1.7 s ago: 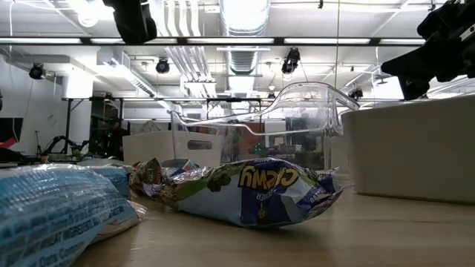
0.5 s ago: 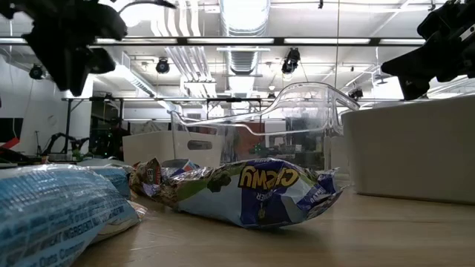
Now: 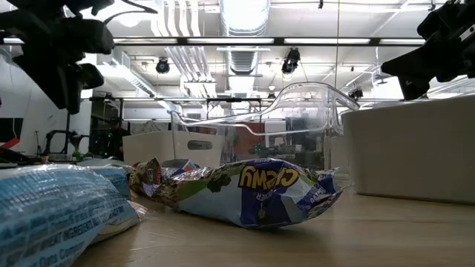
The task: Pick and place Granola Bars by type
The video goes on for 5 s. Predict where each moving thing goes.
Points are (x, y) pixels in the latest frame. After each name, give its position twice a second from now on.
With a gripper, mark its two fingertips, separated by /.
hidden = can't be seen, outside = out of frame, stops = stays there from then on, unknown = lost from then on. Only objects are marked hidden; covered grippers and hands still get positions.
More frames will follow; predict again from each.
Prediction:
blue granola bar: hidden hidden hidden hidden hidden hidden hidden hidden hidden (114, 155) (128, 129)
left gripper: (62, 109)/(75, 113) (78, 114)/(84, 113) (109, 101)/(113, 100) (108, 125)/(114, 123) (95, 144)/(106, 141) (83, 159)/(101, 155) (77, 168)/(101, 163) (77, 173)/(98, 168) (77, 172)/(94, 168) (79, 163)/(91, 159) (92, 138)/(101, 133)

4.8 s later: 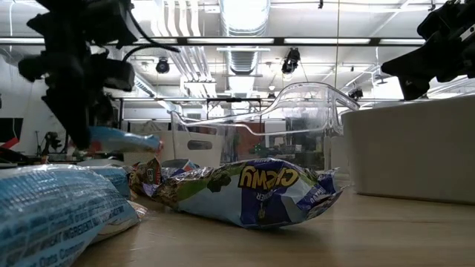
blue granola bar: (121, 141) (140, 111) (158, 82) (166, 104) (170, 122) (171, 124) (172, 126) (169, 131) (168, 134) stops
left gripper: (82, 150)/(92, 145) (107, 120)/(115, 115) (131, 90)/(139, 85) (140, 111)/(148, 107) (150, 125)/(158, 122) (152, 127)/(161, 123) (155, 129)/(163, 125) (156, 130)/(166, 126) (155, 131)/(166, 127) (156, 133)/(167, 129) (157, 133)/(170, 130)

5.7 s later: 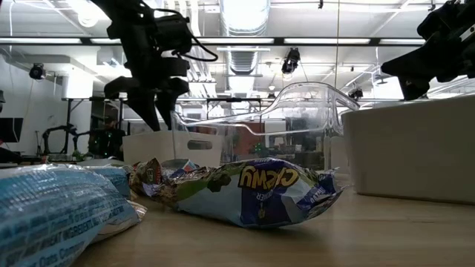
left gripper: (157, 133)/(171, 131) (152, 112)/(160, 111) (147, 89)/(150, 89) (137, 68)/(140, 68) (121, 56)/(124, 55) (102, 61)/(107, 60) (93, 81)/(98, 80) (96, 100)/(116, 98) (88, 121)/(117, 121) (78, 143)/(113, 145) (74, 153)/(111, 155)

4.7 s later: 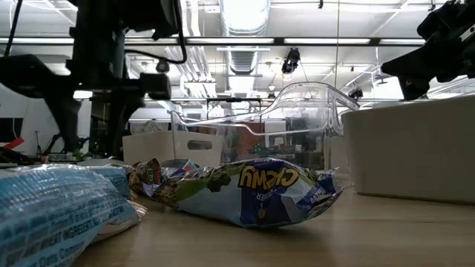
blue granola bar: hidden hidden hidden hidden (47, 168) (47, 168) (47, 168) (47, 167) (46, 162) (47, 152) (65, 135)
left gripper: (73, 152)/(111, 155) (74, 154)/(111, 155) (76, 155)/(111, 156) (66, 157)/(104, 158) (66, 163)/(101, 164) (67, 169)/(101, 170) (66, 173)/(98, 174) (69, 173)/(89, 174) (70, 168)/(83, 170) (69, 158)/(81, 160) (84, 138)/(94, 140)

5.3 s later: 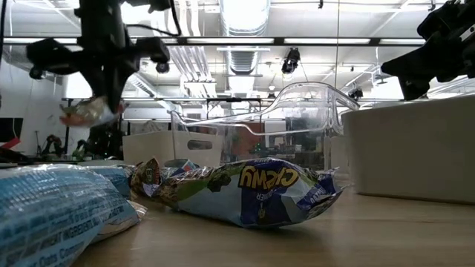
blue granola bar: (91, 113) (149, 99) (162, 101) (167, 107) (164, 114) (165, 116) hidden hidden hidden hidden hidden
left gripper: (108, 111)/(114, 113) (150, 88)/(157, 89) (155, 96)/(161, 95) (159, 108)/(165, 105) (163, 120)/(168, 117) (166, 123)/(174, 118) (169, 126)/(180, 118) (174, 118)/(180, 114) (186, 82)/(189, 80) outside outside

